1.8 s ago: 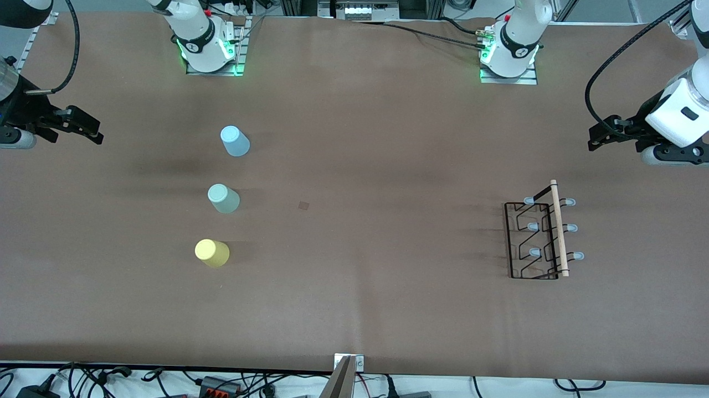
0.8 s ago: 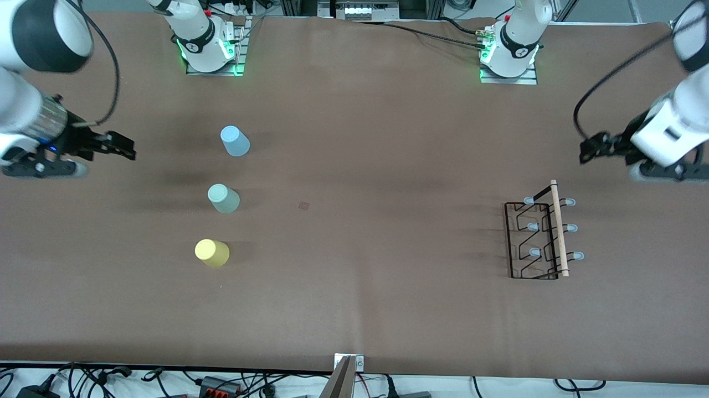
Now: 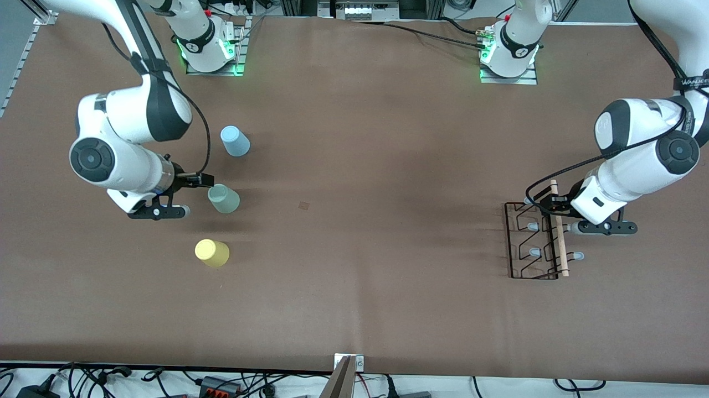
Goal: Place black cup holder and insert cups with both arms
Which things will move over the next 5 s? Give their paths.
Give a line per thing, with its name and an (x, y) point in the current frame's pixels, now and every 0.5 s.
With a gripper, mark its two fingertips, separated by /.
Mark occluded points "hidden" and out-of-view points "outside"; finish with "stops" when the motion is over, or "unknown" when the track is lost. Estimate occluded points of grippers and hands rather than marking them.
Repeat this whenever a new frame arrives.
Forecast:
black wire cup holder with wooden handle: (541, 234) (541, 234) (508, 228) (453, 217) (394, 212) (343, 211) stops
pale green cup: (224, 198) (224, 198) (224, 198) (224, 198) (222, 199) (218, 202) (206, 203) (244, 189) (293, 167) (306, 165) (312, 168)
robot's left gripper: (543, 212)/(570, 213) (543, 218)/(562, 218) (548, 221)/(553, 221) (484, 208)/(490, 208) (373, 182)/(379, 182) (337, 191)/(343, 191) (331, 195)/(346, 196) (445, 214)/(482, 206) (596, 173)/(638, 166) (601, 172)/(643, 168) (590, 157)/(632, 151)
robot's right gripper: (175, 185)/(208, 184) (194, 193)/(223, 195) (201, 193)/(230, 197) (203, 193)/(231, 197) (204, 193)/(231, 197) (204, 198)/(225, 201) (186, 198)/(209, 201) (226, 184)/(248, 190) (285, 154)/(307, 164) (298, 155)/(319, 166) (306, 159)/(326, 170)

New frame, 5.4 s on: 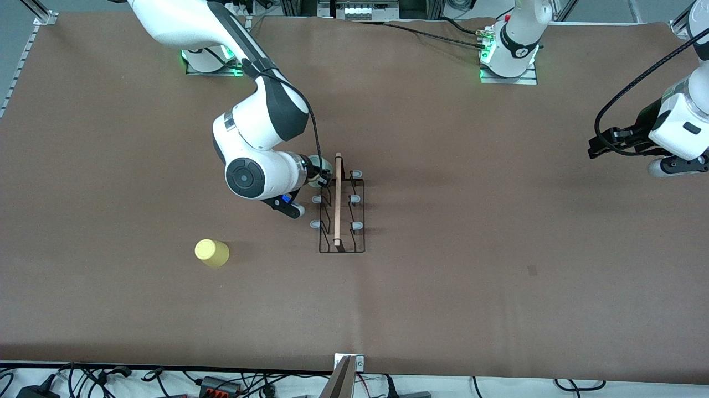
yellow cup: (212, 253) (212, 253) (212, 253) (212, 253) (212, 253) (212, 253) (213, 253) (231, 245) (270, 230) (297, 230) (311, 232)
robot's right gripper: (307, 162)/(326, 173) (302, 164)/(329, 180) (244, 203)/(270, 223) (188, 243)/(218, 251) (185, 252)/(216, 257) (190, 250)/(220, 255) (198, 252)/(219, 256) (216, 244)/(239, 245) (256, 222)/(280, 225) (286, 227)/(309, 232) (298, 227)/(321, 231)

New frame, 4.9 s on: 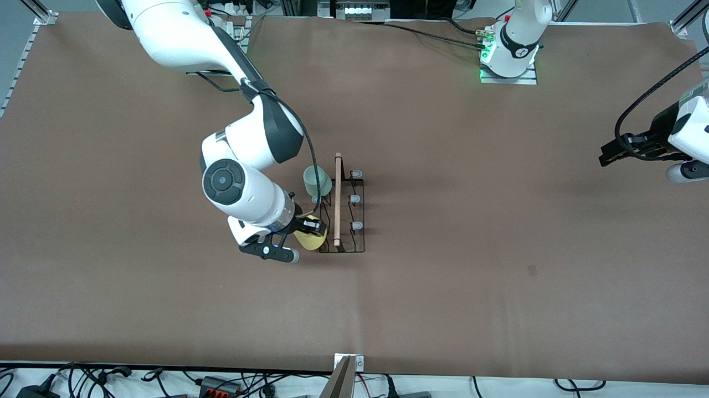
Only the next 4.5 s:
robot's right gripper: (296, 228)/(319, 232) (301, 225)/(323, 230) (302, 222)/(330, 228) (265, 226)/(298, 234) (173, 222)/(211, 228) (69, 205)/(109, 210) (34, 183)/(77, 185) (50, 153)/(91, 155) (50, 142)/(92, 143) (55, 142)/(96, 143)

